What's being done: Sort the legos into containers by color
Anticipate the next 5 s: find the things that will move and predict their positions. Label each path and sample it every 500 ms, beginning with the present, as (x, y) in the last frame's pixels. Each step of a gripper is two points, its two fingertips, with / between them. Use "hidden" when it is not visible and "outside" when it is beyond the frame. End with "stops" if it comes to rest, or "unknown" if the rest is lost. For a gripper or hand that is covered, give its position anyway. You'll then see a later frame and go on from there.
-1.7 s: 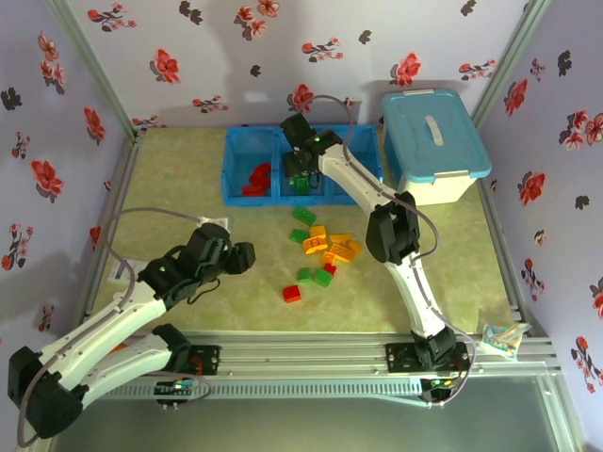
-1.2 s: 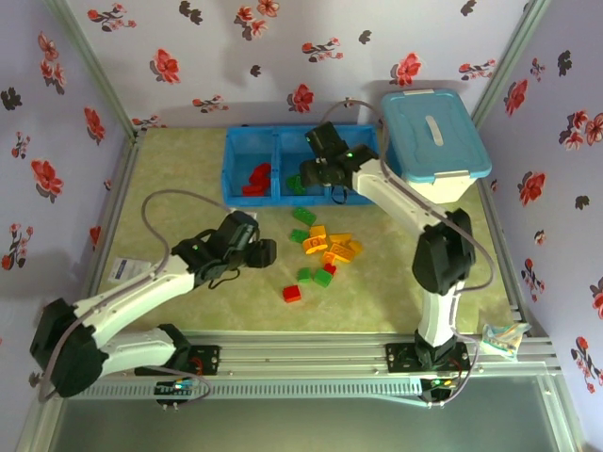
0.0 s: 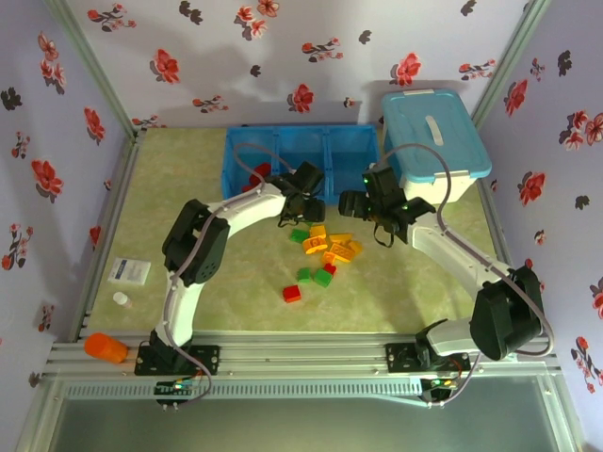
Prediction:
long green brick: (303, 216) hidden hidden hidden hidden (299, 215) (299, 195) (300, 179) stops
robot's left gripper: (296, 215)/(317, 215) (296, 216)/(315, 217) (289, 229)/(301, 230) (287, 226)/(305, 227) (291, 227)/(301, 227) (288, 227)/(297, 228) (296, 178)/(304, 178) (285, 168)/(305, 170) (266, 189)/(288, 191) (219, 227)/(239, 223) (213, 233)/(233, 228)
robot's right gripper: (348, 201)/(377, 205) (351, 204)/(379, 208) (351, 205)/(378, 210) (352, 206)/(379, 211) (353, 207)/(380, 212) (355, 205)/(382, 210) (363, 216)/(390, 222) (363, 220)/(390, 226) (336, 225)/(362, 226) (287, 230)/(311, 236) (276, 230)/(297, 245)

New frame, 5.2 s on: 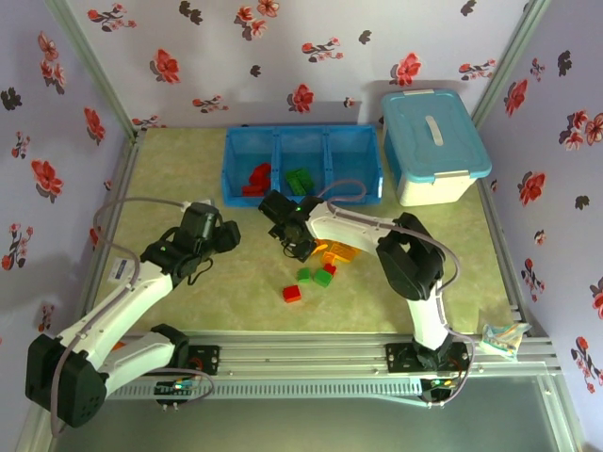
green brick: hidden (297, 244) (293, 243) (294, 243) (300, 214) (307, 185) stops
rounded yellow brick: (315, 245) (325, 236) stops
robot's left gripper: (213, 234)/(232, 229) (212, 238)/(231, 232) (211, 237)/(230, 231) (210, 236)/(228, 230) (213, 235)/(231, 230) (223, 242)/(241, 238) (230, 244)/(249, 242) (251, 246)/(270, 248) (289, 256)/(308, 266) (295, 265)/(313, 274) (300, 267)/(316, 275)
robot's right gripper: (283, 236)/(301, 251) (297, 233)/(308, 246) (290, 236)/(301, 247) (294, 239)/(302, 245) (315, 170)/(324, 174) (309, 170)/(318, 171) (303, 176)/(317, 177) (306, 170)/(326, 172) (322, 188)/(345, 190) (343, 204)/(367, 208) (355, 208)/(379, 213)

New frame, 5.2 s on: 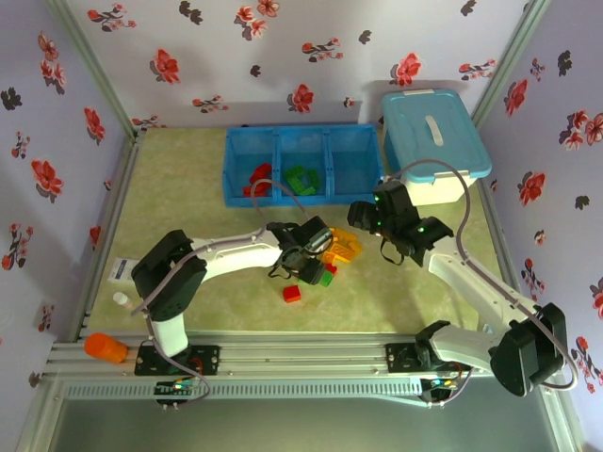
small green brick: (304, 275) hidden hidden hidden hidden hidden (293, 184) stops
robot's left gripper: (301, 268)/(315, 275) (292, 273)/(306, 280) (294, 274)/(306, 280) (299, 263)/(307, 267) (284, 209)/(292, 211) (291, 171)/(299, 172) (283, 164)/(304, 168) (265, 183)/(286, 186) (250, 221)/(270, 223) (245, 229)/(264, 230) (244, 232)/(264, 232)
robot's right gripper: (357, 211)/(380, 216) (361, 209)/(385, 215) (362, 209)/(386, 216) (369, 211)/(392, 218) (374, 224)/(397, 232) (377, 229)/(399, 237) (371, 235)/(393, 243) (353, 249)/(376, 254) (339, 277)/(360, 282) (323, 277)/(345, 281) (320, 278)/(336, 282)

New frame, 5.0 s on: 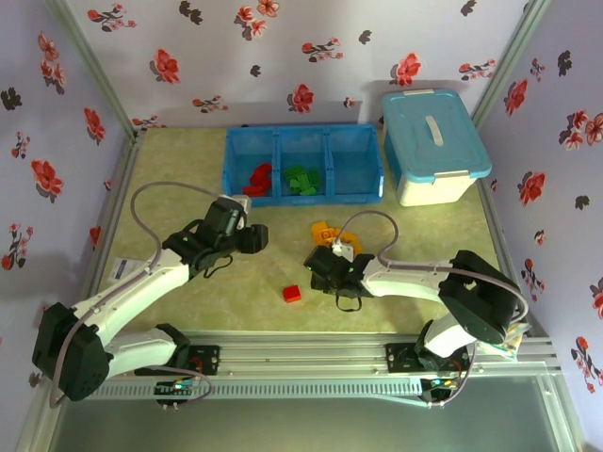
robot's left gripper: (244, 232)/(264, 232) (242, 232)/(262, 233) (239, 237)/(259, 238) (236, 249)/(255, 249) (234, 251)/(254, 251) (256, 274)/(277, 278) (281, 284)/(303, 292) (283, 290)/(305, 300) (288, 291)/(302, 298) (286, 286)/(298, 291) (266, 236)/(279, 238)
robot's right gripper: (320, 279)/(337, 282) (322, 277)/(337, 280) (322, 227)/(338, 229) (308, 188)/(323, 189) (293, 175)/(321, 177) (305, 170)/(336, 173) (322, 189)/(352, 192) (336, 197)/(367, 203) (345, 204)/(375, 212) (358, 213)/(387, 223) (367, 226)/(395, 236)

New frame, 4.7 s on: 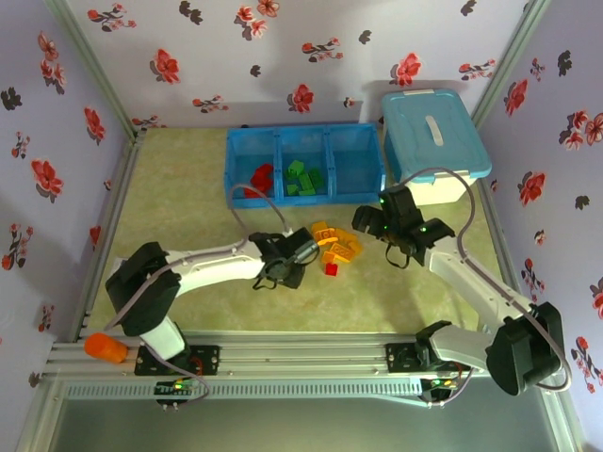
robot's left gripper: (282, 271)/(294, 276) (248, 209)/(262, 209) (235, 184)/(248, 183) (235, 170)/(247, 169) (231, 171)/(253, 169) (265, 199)/(289, 202) (264, 236)/(286, 241) (251, 244)/(274, 248) (243, 248)/(266, 250) stops
robot's right gripper: (362, 218)/(391, 228) (369, 231)/(397, 242) (369, 237)/(396, 248) (369, 238)/(396, 249) (369, 238)/(396, 249) (368, 238)/(396, 249) (354, 234)/(380, 239) (317, 233)/(341, 230) (317, 237)/(336, 234) (319, 238)/(331, 236) (323, 226)/(333, 224)

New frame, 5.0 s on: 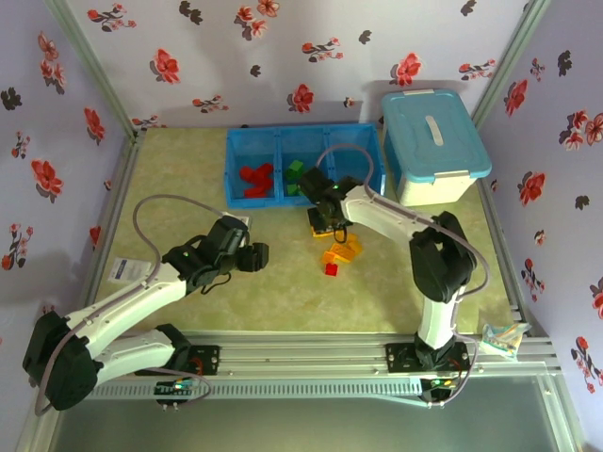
rounded yellow brick: (327, 229) hidden hidden hidden hidden (354, 163) (354, 163) (354, 163) (354, 163) hidden hidden
square yellow brick: (319, 229) (319, 229) (319, 229) (319, 229) (319, 229) (319, 229) hidden hidden hidden hidden (349, 183)
robot's left gripper: (241, 249)/(264, 251) (240, 251)/(263, 252) (240, 253)/(262, 255) (244, 257)/(267, 260) (253, 252)/(275, 255) (253, 250)/(275, 253) (250, 254)/(273, 257) (250, 255)/(272, 257) (250, 255)/(272, 257) (251, 255)/(273, 258) (266, 258)/(288, 263)
robot's right gripper: (323, 227)/(333, 225) (350, 180)/(360, 180) (354, 171)/(363, 171) (347, 173)/(372, 174) (337, 193)/(363, 193) (314, 224)/(339, 220) (305, 233)/(327, 228) (312, 232)/(324, 229) (338, 200)/(351, 199) (352, 170)/(364, 170) (352, 172)/(379, 174)

